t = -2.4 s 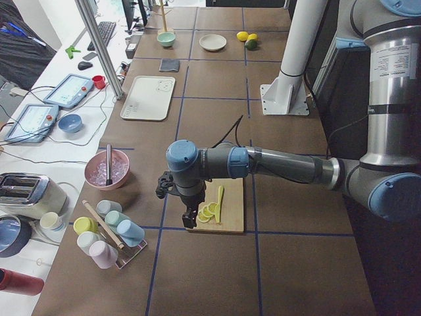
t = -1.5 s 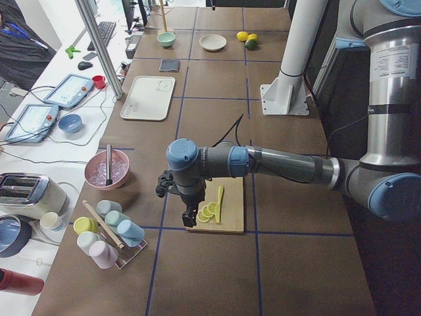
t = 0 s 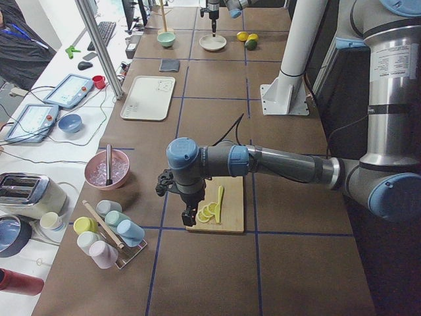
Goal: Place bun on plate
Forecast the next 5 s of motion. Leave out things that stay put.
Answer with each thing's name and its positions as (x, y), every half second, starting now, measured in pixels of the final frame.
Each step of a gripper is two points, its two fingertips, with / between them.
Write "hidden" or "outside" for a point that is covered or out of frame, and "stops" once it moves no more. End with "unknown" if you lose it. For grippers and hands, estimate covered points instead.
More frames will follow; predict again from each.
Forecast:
round cream plate: (212, 42) (212, 43) (212, 44) (206, 54) (199, 66) (201, 87) (206, 94) (207, 95) stops
left gripper: (187, 226)/(192, 221) (187, 226)/(192, 221) (187, 226)/(192, 221) (187, 226)/(192, 221) (187, 225)/(192, 221) (188, 223)/(193, 219) (188, 223)/(193, 218) (188, 222)/(192, 218) (187, 221)/(191, 217) (182, 217)/(188, 212) (179, 202)/(184, 198)
right gripper: (214, 38)/(214, 35) (213, 37)/(213, 35) (212, 37)/(212, 35) (207, 46)/(207, 45) (200, 59)/(200, 57) (205, 78)/(205, 77) (205, 81)/(206, 79) (198, 72)/(199, 70) (192, 59)/(192, 56) (188, 29)/(189, 26) (200, 18)/(200, 16)

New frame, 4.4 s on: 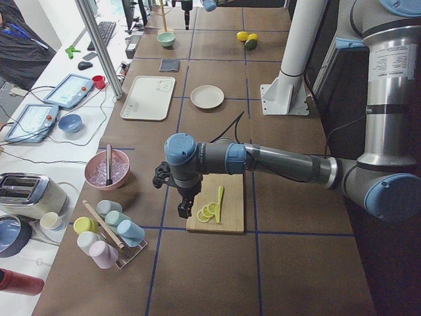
small white bun: hidden hidden (212, 165) (212, 165) (212, 165) (212, 165) (211, 163) (213, 141) (214, 118) (216, 95) (214, 93)
left gripper: (183, 219)/(188, 214) (179, 204)/(184, 200) (176, 190)/(181, 186) (191, 177)/(194, 173) (203, 169)/(204, 165) (208, 168)/(209, 164) (211, 165)/(213, 161) (212, 143)/(214, 139) (214, 120)/(215, 116) (215, 97)/(216, 93) (213, 94)/(214, 91)
right gripper: (187, 30)/(187, 28) (198, 19)/(199, 17) (209, 9)/(209, 7) stops

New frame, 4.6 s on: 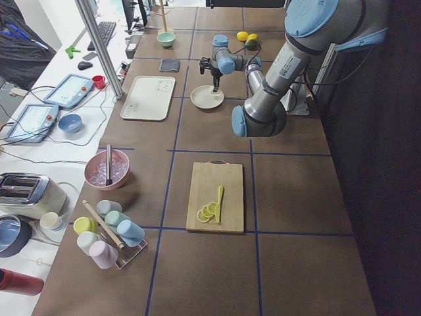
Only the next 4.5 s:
left gripper: (215, 93)/(216, 90) (212, 95)/(214, 91) (210, 97)/(211, 93) (201, 108)/(202, 105) (185, 130)/(187, 127) (188, 171)/(190, 167) (194, 216)/(197, 211) (195, 223)/(198, 219) (196, 227)/(198, 222) (197, 230)/(199, 225)

